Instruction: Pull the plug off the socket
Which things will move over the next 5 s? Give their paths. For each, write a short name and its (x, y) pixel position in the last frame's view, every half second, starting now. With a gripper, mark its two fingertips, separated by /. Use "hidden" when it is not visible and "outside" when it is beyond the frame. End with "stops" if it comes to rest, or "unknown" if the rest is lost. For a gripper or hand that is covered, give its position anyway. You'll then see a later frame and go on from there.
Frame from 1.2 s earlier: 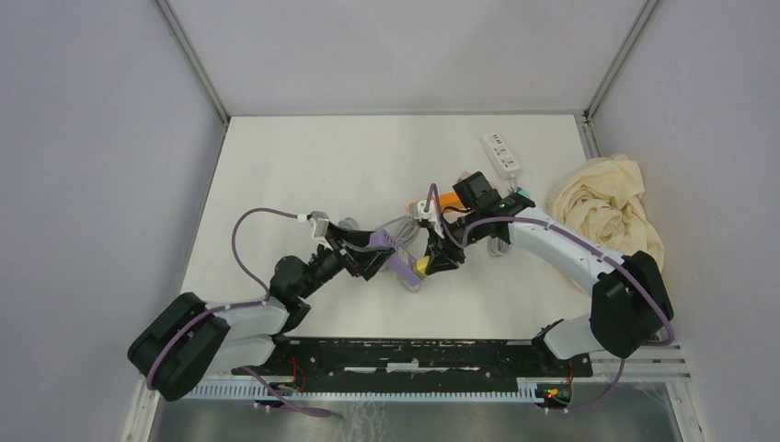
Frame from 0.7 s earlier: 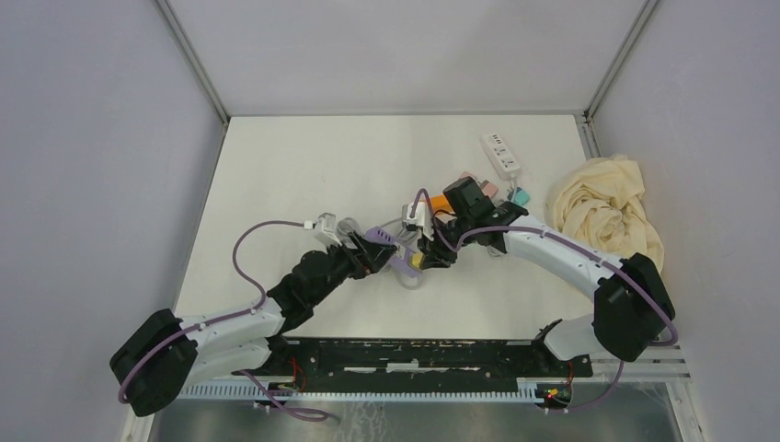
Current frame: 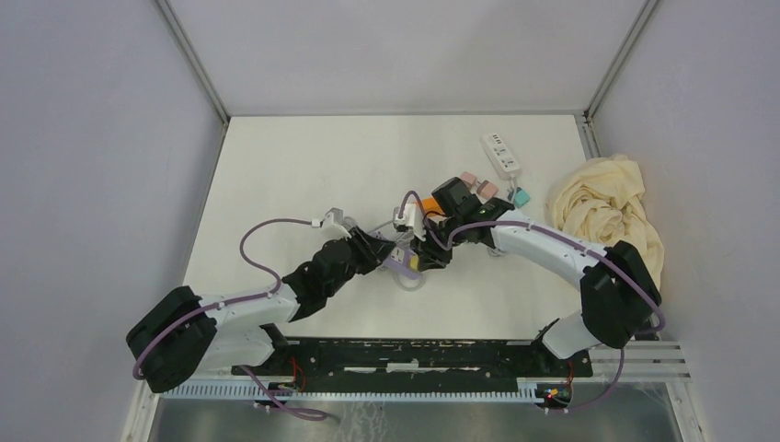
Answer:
yellow plug: (416, 261) (413, 260) (413, 259) (412, 258) (411, 259) (414, 258) (416, 257) (417, 254) (420, 250) (429, 237) (447, 220)
robot's right gripper: (418, 266)/(419, 258) (415, 265)/(417, 256) (414, 263)/(415, 255) (416, 261)/(417, 253) (414, 260)/(416, 251) (416, 259)/(418, 250) (416, 262)/(417, 253) (419, 257)/(420, 249) (419, 259)/(421, 250) (420, 257)/(420, 248) (449, 221)/(453, 214)

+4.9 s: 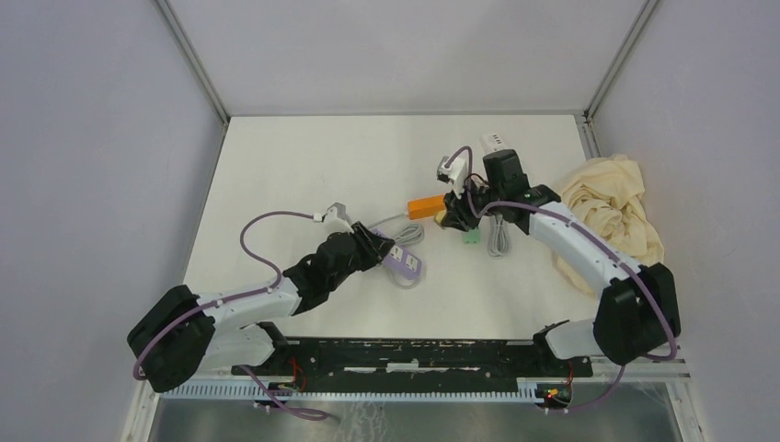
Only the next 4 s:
purple power strip: (397, 256) (398, 262) (402, 265) (372, 242) (327, 206) (316, 193) stops
yellow plug: (441, 219) (462, 223) (434, 222) stops
orange power strip: (435, 204) (435, 204) (435, 204) (430, 205) (399, 191) (388, 176) stops
grey coiled cable: (383, 233) (383, 233) (383, 233) (370, 222) (336, 189) (325, 182) stops
robot's left gripper: (384, 245)/(392, 241) (385, 250)/(392, 247) (391, 251)/(397, 250) (356, 228)/(361, 224) (312, 198)/(314, 191) (302, 195)/(304, 181) (279, 195)/(288, 172) (253, 143)/(274, 133) (253, 132)/(281, 143)
robot's right gripper: (442, 222)/(445, 214) (460, 223)/(467, 218) (463, 208)/(478, 195) (461, 211)/(472, 193) (461, 213)/(471, 195) (461, 214)/(471, 195) (465, 215)/(477, 192) (502, 157)/(539, 132) (523, 141)/(566, 121)

